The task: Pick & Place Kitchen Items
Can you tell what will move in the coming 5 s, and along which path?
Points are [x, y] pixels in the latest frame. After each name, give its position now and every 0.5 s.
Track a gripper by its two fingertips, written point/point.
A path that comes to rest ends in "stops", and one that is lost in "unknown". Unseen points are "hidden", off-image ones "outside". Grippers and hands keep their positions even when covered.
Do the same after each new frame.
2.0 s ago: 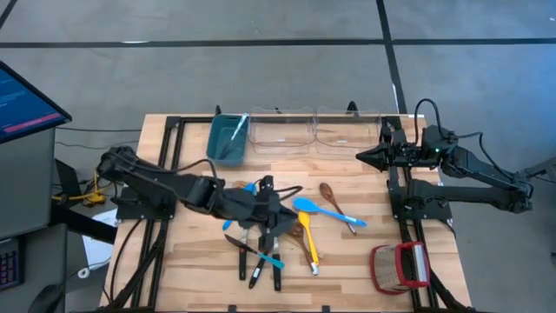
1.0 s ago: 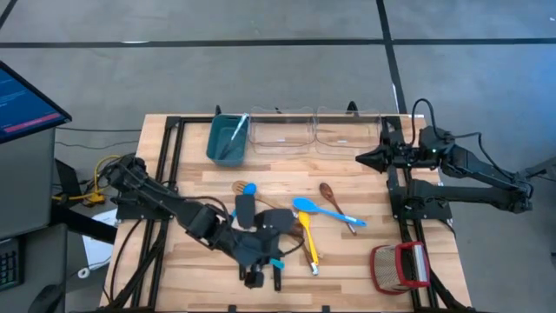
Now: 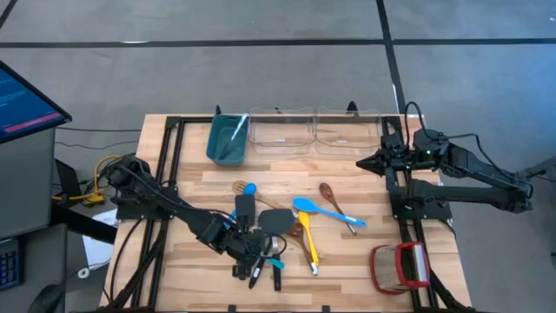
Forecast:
black utensil with teal handle: [255, 251] [255, 251] [255, 251] [255, 251] [255, 251] [255, 251] [255, 250] [255, 249] [255, 245] [256, 231] [253, 203]
robot's left gripper: [256, 249]/[256, 250] [251, 245]/[251, 248] [258, 242]/[258, 253] [261, 248]/[259, 259] [262, 247]/[260, 258] [261, 248]/[260, 258] [257, 249]/[255, 258] [257, 251]/[256, 256] [256, 254]/[256, 255] [261, 246]/[261, 247] [258, 207]/[258, 208]

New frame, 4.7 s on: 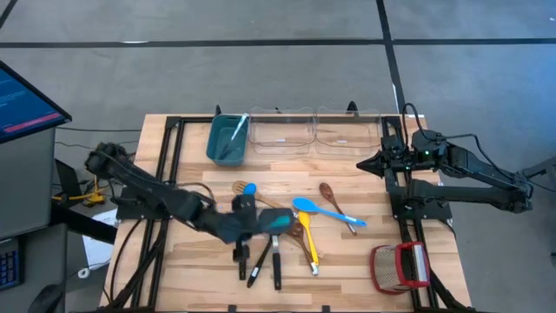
black utensil with teal handle: [257, 226] [250, 187] [243, 148] [238, 116] [236, 116] [235, 117] [233, 121] [230, 126] [230, 131] [230, 136] [231, 136]
robot's left gripper: [263, 231]/[263, 231] [254, 196]/[254, 196] [254, 151]/[255, 151] [243, 110]/[243, 111] [243, 110]/[244, 111] [240, 108]/[241, 108] [236, 120]/[237, 120] [232, 124]/[232, 125] [231, 124]/[233, 125] [239, 115]/[240, 115] [243, 107]/[243, 107]

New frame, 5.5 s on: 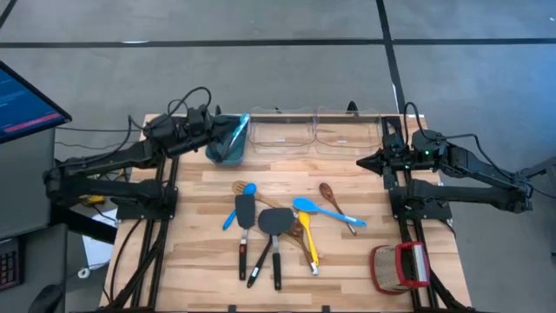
robot's right gripper: [355, 163]/[355, 163] [355, 163]/[355, 163] [355, 163]/[355, 163] [347, 153]/[347, 153] [338, 157]/[338, 157] [340, 170]/[340, 170] [333, 190]/[333, 190] [330, 192]/[330, 192] [330, 192]/[330, 192] [328, 193]/[328, 193] [326, 205]/[326, 205]

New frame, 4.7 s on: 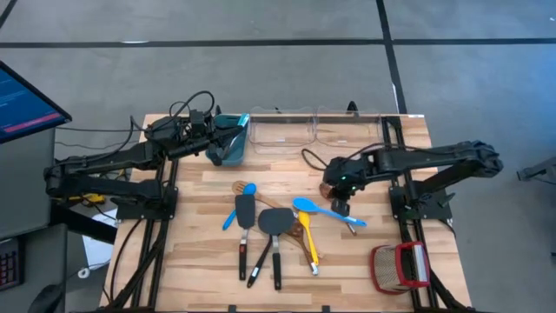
large blue spoon: [325, 211] [325, 211] [325, 211] [325, 211] [325, 211] [325, 211] [325, 212] [324, 210] [315, 198] [304, 172] [318, 123]
robot's right gripper: [327, 197]/[327, 197] [328, 207]/[328, 207] [328, 208]/[328, 208] [328, 215]/[330, 207] [325, 218]/[327, 209] [326, 220]/[328, 212] [326, 217]/[327, 214] [326, 217]/[327, 215] [316, 204]/[316, 202] [303, 176]/[303, 174] [318, 128]/[319, 126]

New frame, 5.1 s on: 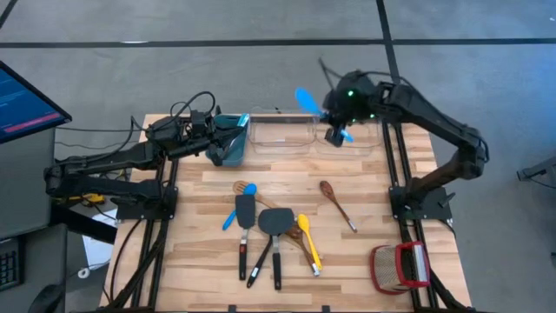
large blue spoon: [321, 113] [323, 103] [329, 105] [331, 108] [332, 108] [331, 108] [334, 116] [338, 116] [341, 122] [343, 127] [341, 129]
robot's right gripper: [320, 120]/[321, 117] [322, 109]/[323, 107] [328, 110]/[330, 109] [328, 111]/[330, 109] [329, 112]/[331, 110] [330, 111]/[331, 110] [333, 119]/[334, 118] [338, 119]/[340, 118] [340, 122]/[341, 121] [342, 130]/[343, 128] [341, 131]/[344, 127]

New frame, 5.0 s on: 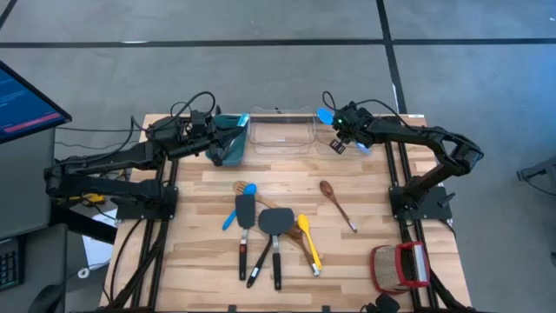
robot's right gripper: [341, 131]/[344, 127] [338, 126]/[341, 123] [328, 123]/[331, 119] [321, 121]/[323, 118] [317, 129]/[319, 126] [315, 138]/[316, 135] [319, 146]/[320, 143] [321, 156]/[322, 152] [324, 164]/[326, 160] [323, 170]/[325, 166] [336, 173]/[339, 171]

